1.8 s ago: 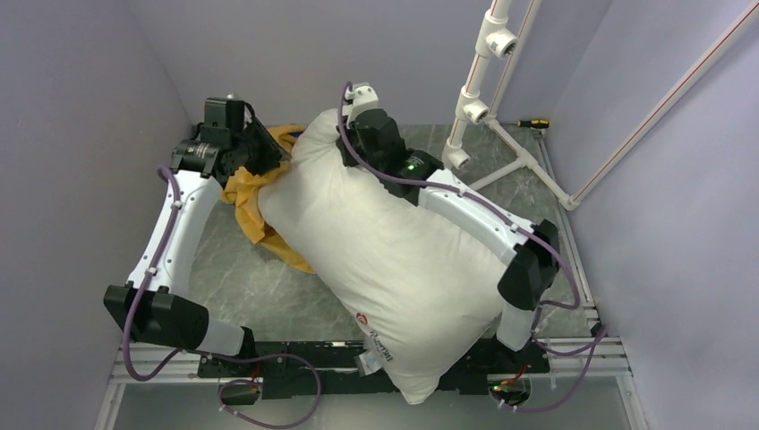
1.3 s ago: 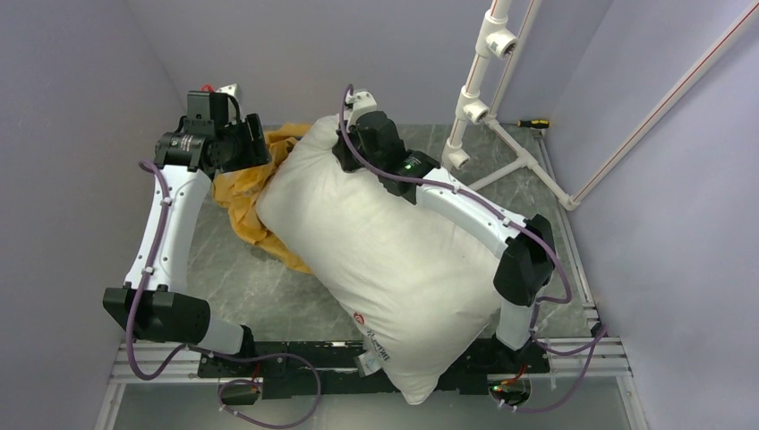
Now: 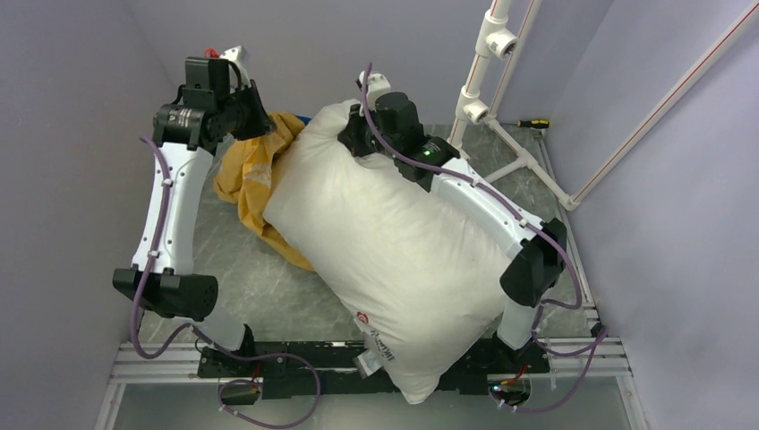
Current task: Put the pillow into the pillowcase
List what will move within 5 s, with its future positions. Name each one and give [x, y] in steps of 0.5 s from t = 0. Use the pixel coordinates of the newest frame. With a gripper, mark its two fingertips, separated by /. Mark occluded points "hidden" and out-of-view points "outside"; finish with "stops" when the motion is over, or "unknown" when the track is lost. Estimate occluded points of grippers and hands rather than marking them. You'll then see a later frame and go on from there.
white pillow: [387, 245] [387, 237] [386, 229] [382, 242] [376, 265] [371, 272] [368, 271] [369, 269] [370, 269] [370, 270] [363, 271]
yellow and blue pillowcase: [263, 189] [256, 181] [251, 173] [248, 184] [240, 219] [239, 232] [244, 224] [243, 230] [241, 236] [237, 232] [227, 227]
robot's left gripper: [276, 126]/[276, 126] [282, 127]/[282, 127] [285, 104]/[285, 104] [294, 114]/[294, 114] [276, 135]/[276, 135] [273, 145]/[273, 145] [301, 131]/[301, 131] [279, 168]/[279, 168] [277, 165]/[277, 165] [261, 152]/[261, 152] [264, 114]/[264, 114]
robot's right gripper: [341, 135]/[341, 135] [328, 119]/[329, 119] [346, 107]/[346, 106] [308, 149]/[309, 149] [303, 193]/[303, 192] [285, 215]/[285, 214] [291, 193]/[291, 191] [311, 187]/[320, 166] [288, 172]/[301, 160] [291, 186]/[291, 186] [282, 194]/[282, 193]

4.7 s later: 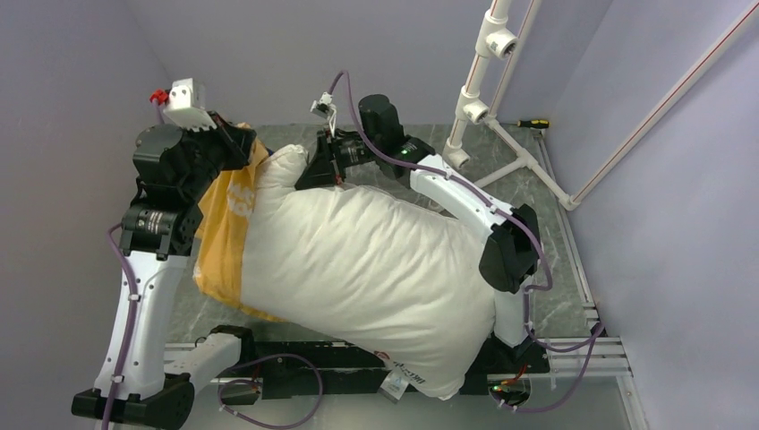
white pillow: [370, 271] [360, 269] [354, 266] [354, 257] [362, 251] [368, 250] [372, 253] [375, 257] [377, 259] [375, 258] [368, 257]
yellow and blue pillowcase: [232, 227] [225, 230] [223, 237] [233, 221] [252, 199] [256, 195] [256, 196] [256, 198] [255, 199] [251, 200] [242, 200]
robot's left gripper: [254, 130]/[254, 130] [275, 117]/[275, 117] [289, 127]/[289, 127] [322, 128]/[322, 128] [344, 171]/[344, 171] [349, 160]/[349, 160] [354, 155]/[354, 155] [302, 122]/[302, 122] [266, 99]/[266, 99] [261, 110]/[261, 110] [266, 112]/[266, 112]
robot's right gripper: [296, 188]/[296, 188] [273, 197]/[273, 197] [271, 167]/[271, 167] [280, 150]/[280, 150] [305, 136]/[305, 136] [316, 138]/[316, 139] [328, 147]/[328, 147] [333, 154]/[333, 154] [325, 166]/[325, 166] [344, 144]/[345, 144] [303, 147]/[303, 147]

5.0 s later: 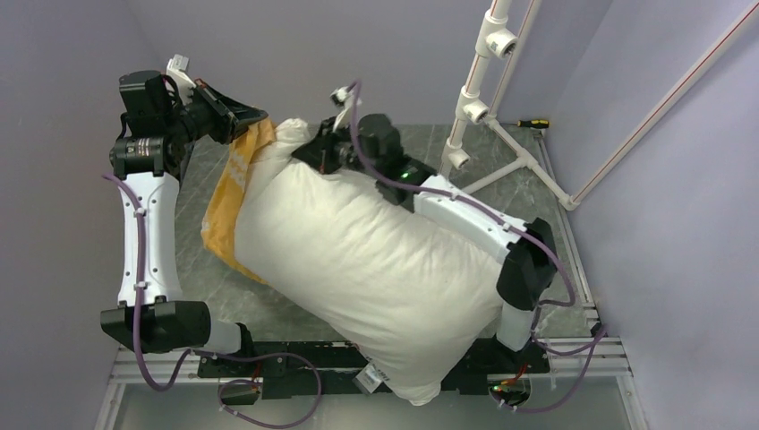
white pillow: [368, 257] [356, 259] [346, 268] [343, 267] [344, 269] [346, 272] [346, 272] [346, 273] [353, 269] [362, 264] [370, 260]
yellow and blue pillowcase: [241, 200] [234, 204] [222, 218] [217, 221] [219, 228] [222, 236] [220, 237] [223, 239] [233, 230] [247, 215] [263, 202]
robot's left gripper: [266, 113]/[266, 113] [261, 123]/[261, 123] [256, 113]/[256, 113] [264, 135]/[264, 135] [271, 159]/[278, 157] [280, 140]/[297, 139] [263, 129]/[288, 132] [284, 138]/[298, 141] [290, 148]/[294, 149] [319, 155]/[319, 155] [374, 161]/[374, 161]
robot's right gripper: [297, 150]/[297, 150] [278, 161]/[278, 161] [256, 184]/[256, 183] [258, 169]/[258, 169] [260, 178]/[261, 178] [262, 182]/[262, 182] [264, 180]/[264, 180] [268, 179]/[268, 179] [271, 177]/[271, 178] [303, 152]/[303, 152] [335, 136]/[335, 136]

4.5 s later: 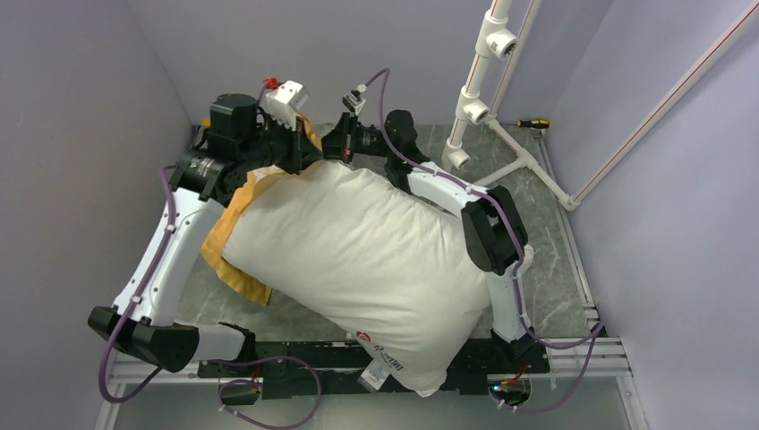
white pillow: [363, 264] [371, 260] [379, 256] [382, 255] [382, 255] [383, 253] [389, 249] [394, 247] stops
yellow and blue pillowcase: [249, 214] [264, 201] [279, 188] [281, 184] [279, 183] [282, 184] [289, 191] [290, 200] [287, 196] [283, 188] [283, 178]
robot's left gripper: [324, 155]/[324, 155] [375, 161]/[375, 161] [308, 157]/[343, 182] [256, 199]/[284, 204] [249, 172]/[265, 173] [268, 184]/[268, 184] [311, 187]/[311, 187] [306, 208]/[306, 208] [303, 194]/[303, 194] [307, 186]/[307, 186] [307, 184]/[307, 184]
robot's right gripper: [306, 151]/[306, 151] [335, 136]/[336, 136] [340, 133]/[340, 133] [341, 135]/[341, 136] [341, 135]/[341, 136] [341, 132]/[342, 132] [343, 125]/[343, 125] [352, 133]/[374, 142] [341, 153]/[367, 144] [300, 263]/[316, 226] [305, 244]/[309, 231]

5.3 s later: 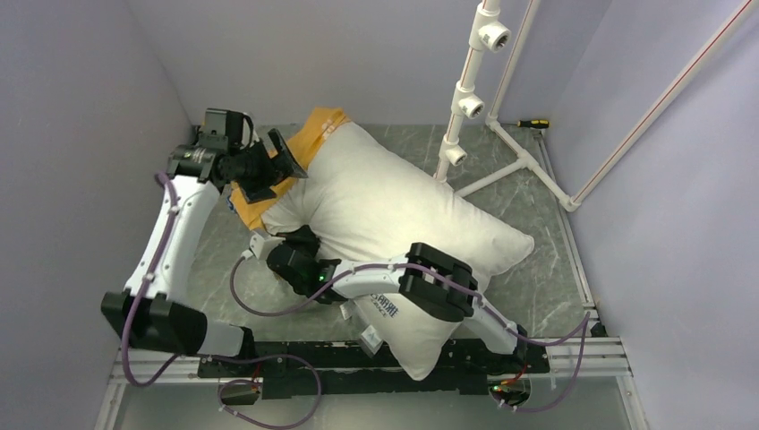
white pillow: [391, 238] [391, 239] [391, 239] [392, 234] [393, 228] [392, 221] [392, 214] [391, 209] [387, 204] [380, 200] [386, 205]
yellow and blue pillowcase: [285, 172] [281, 180] [280, 182] [278, 182] [276, 183] [276, 182] [276, 181] [276, 180] [276, 174] [268, 164] [271, 197]
robot's left gripper: [277, 194]/[305, 175] [227, 240]/[257, 216] [258, 237]/[267, 223] [281, 228]/[281, 228] [298, 182]/[298, 182] [339, 147]/[339, 147] [316, 186]/[349, 181] [275, 194]/[309, 189] [285, 159]/[285, 159] [315, 129]/[315, 129] [346, 150]/[346, 150]
robot's right gripper: [307, 226]/[307, 225] [305, 229]/[305, 228] [307, 228]/[307, 228] [305, 223]/[305, 222] [302, 183]/[302, 182] [312, 156]/[312, 156] [318, 150]/[318, 150] [318, 147]/[318, 147] [321, 140]/[321, 140] [315, 120]/[316, 120] [322, 109]/[344, 115]

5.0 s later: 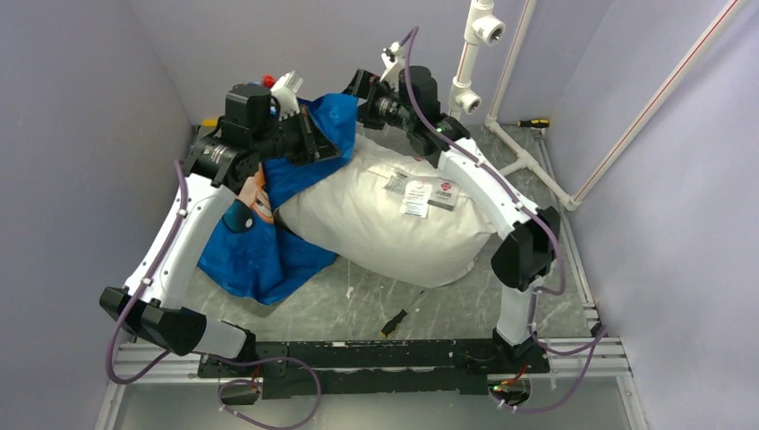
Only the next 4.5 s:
yellow and blue pillowcase: [272, 201] [265, 201] [261, 202] [272, 172] [277, 165] [280, 165] [283, 166] [285, 166] [283, 167] [279, 167]
robot's left gripper: [341, 151]/[341, 151] [313, 136]/[313, 136] [296, 130]/[311, 117] [260, 187]/[287, 176] [268, 165]/[290, 166] [282, 136]/[282, 136] [331, 153]/[331, 153] [297, 173]/[297, 173] [299, 192]/[299, 192] [311, 203]/[311, 203]
robot's right gripper: [326, 107]/[349, 113] [346, 90]/[374, 91] [300, 216]/[318, 207] [311, 151]/[330, 150] [314, 149]/[332, 150] [316, 145]/[332, 147] [321, 137]/[340, 141] [377, 160]/[407, 162] [432, 253]/[468, 253] [415, 230]/[416, 230]

